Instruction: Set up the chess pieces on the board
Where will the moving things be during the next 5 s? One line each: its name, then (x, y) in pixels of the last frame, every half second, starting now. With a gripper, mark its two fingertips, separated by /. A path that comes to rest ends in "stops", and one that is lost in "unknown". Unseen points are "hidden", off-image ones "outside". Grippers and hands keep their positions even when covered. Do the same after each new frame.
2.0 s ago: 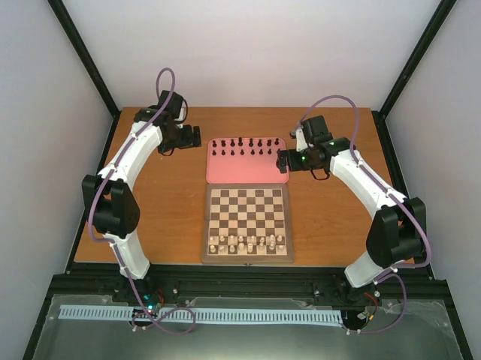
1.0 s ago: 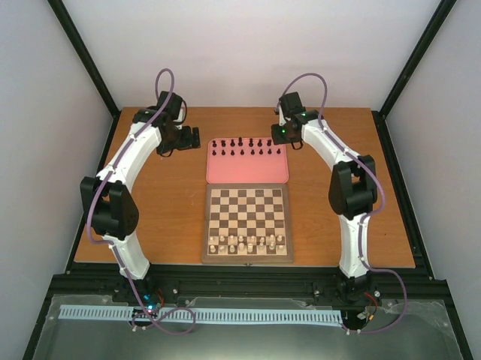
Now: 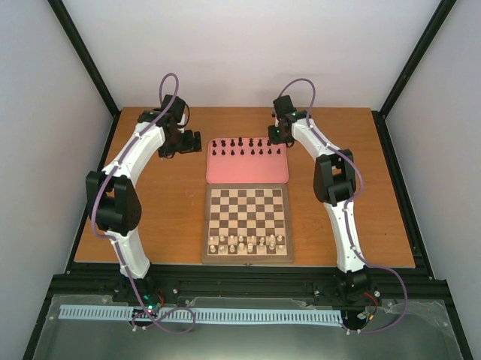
robot's right gripper: (274, 140)/(280, 139) (272, 142)/(278, 142) (274, 141)/(278, 140) (275, 141)/(277, 141) (277, 132)/(278, 132) (280, 164)/(281, 164) (278, 186)/(279, 186) (277, 191)/(278, 190) stops

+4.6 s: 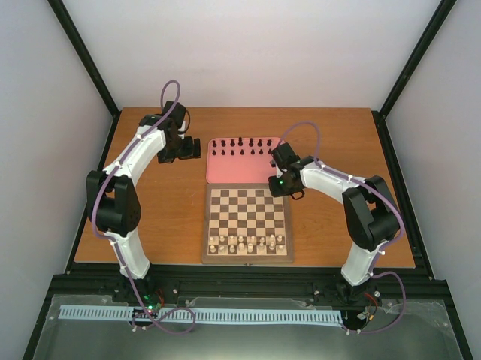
robot's right gripper: (276, 191)/(278, 191) (272, 193)/(281, 192) (266, 173)/(280, 171) (269, 149)/(278, 148) (272, 149)/(281, 148) (274, 145)/(282, 144) (276, 146)/(283, 145) (276, 148)/(282, 148) (276, 150)/(281, 149) (278, 149)/(279, 149) (280, 138)/(281, 138)

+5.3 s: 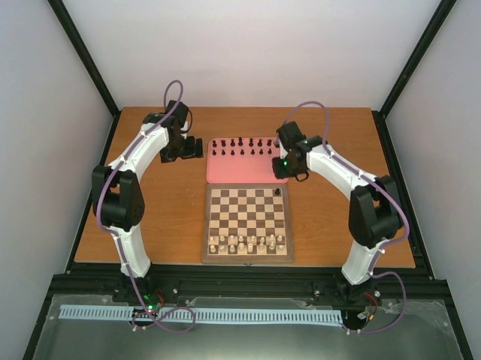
robot's right gripper: (280, 173)/(281, 172) (277, 196)/(278, 196) (274, 196)/(275, 195) (275, 198)/(276, 198) (275, 197)/(277, 197) (274, 198)/(278, 197) (273, 197)/(281, 195) (266, 161)/(280, 159) (263, 138)/(275, 137) stops

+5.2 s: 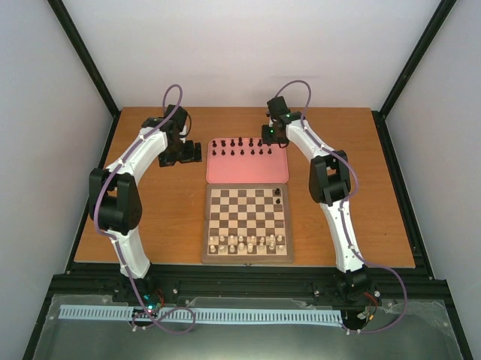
black knight: (269, 142) hidden hidden hidden hidden hidden hidden hidden hidden (269, 193) (269, 193)
robot's right gripper: (264, 140)/(274, 140) (264, 142)/(274, 141) (266, 143)/(273, 143) (268, 142)/(270, 142) (272, 126)/(275, 126) (263, 182)/(266, 182) (263, 189)/(266, 188) (265, 192)/(268, 191) (265, 191)/(269, 191) (264, 191)/(268, 189) (262, 187)/(267, 186)

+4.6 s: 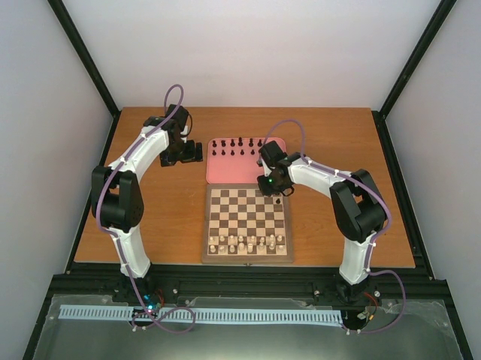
robot's right gripper: (264, 191)/(268, 189) (262, 188)/(268, 186) (256, 167)/(266, 164) (264, 150)/(274, 148) (264, 150)/(273, 149) (265, 150)/(272, 149) (267, 150)/(272, 149) (269, 151)/(270, 151) (272, 145)/(273, 144) (266, 193)/(268, 192) (265, 195)/(266, 195)

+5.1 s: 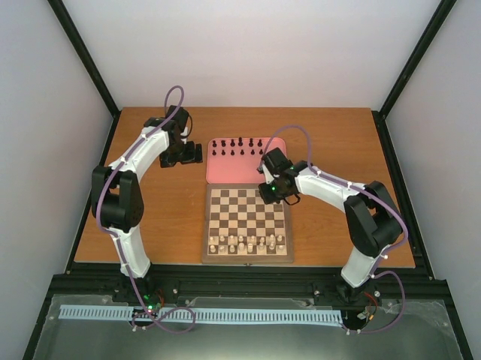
robot's right gripper: (265, 197)/(266, 196) (265, 198)/(267, 197) (267, 200)/(269, 200) (266, 199)/(268, 198) (264, 199)/(269, 198) (263, 196)/(270, 194) (251, 169)/(269, 163) (253, 146)/(268, 144) (255, 150)/(265, 149) stops

